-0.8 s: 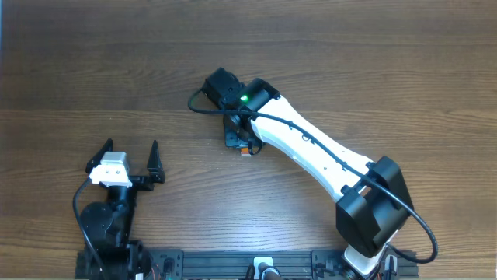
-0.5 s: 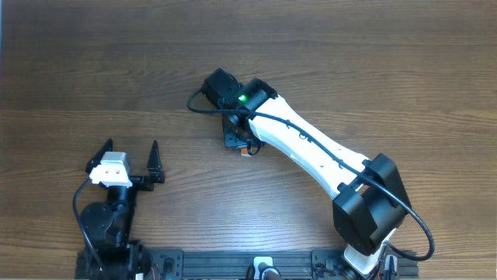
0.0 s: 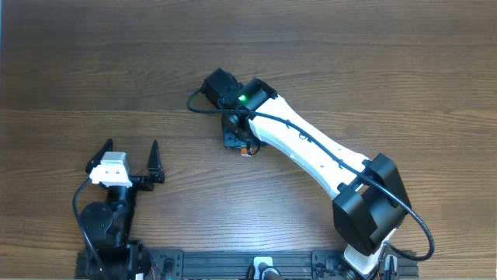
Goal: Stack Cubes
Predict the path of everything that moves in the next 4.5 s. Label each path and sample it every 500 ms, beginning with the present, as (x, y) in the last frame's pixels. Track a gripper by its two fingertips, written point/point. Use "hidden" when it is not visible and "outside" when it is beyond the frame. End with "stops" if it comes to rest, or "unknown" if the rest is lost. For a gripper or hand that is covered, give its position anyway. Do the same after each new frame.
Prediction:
robot's right gripper: (240, 140)/(251, 139) (226, 141)/(263, 136) (262, 74)/(302, 74) (354, 86)/(399, 93) (349, 135)/(395, 136) (337, 149)/(378, 147) (339, 144)/(381, 142) stops

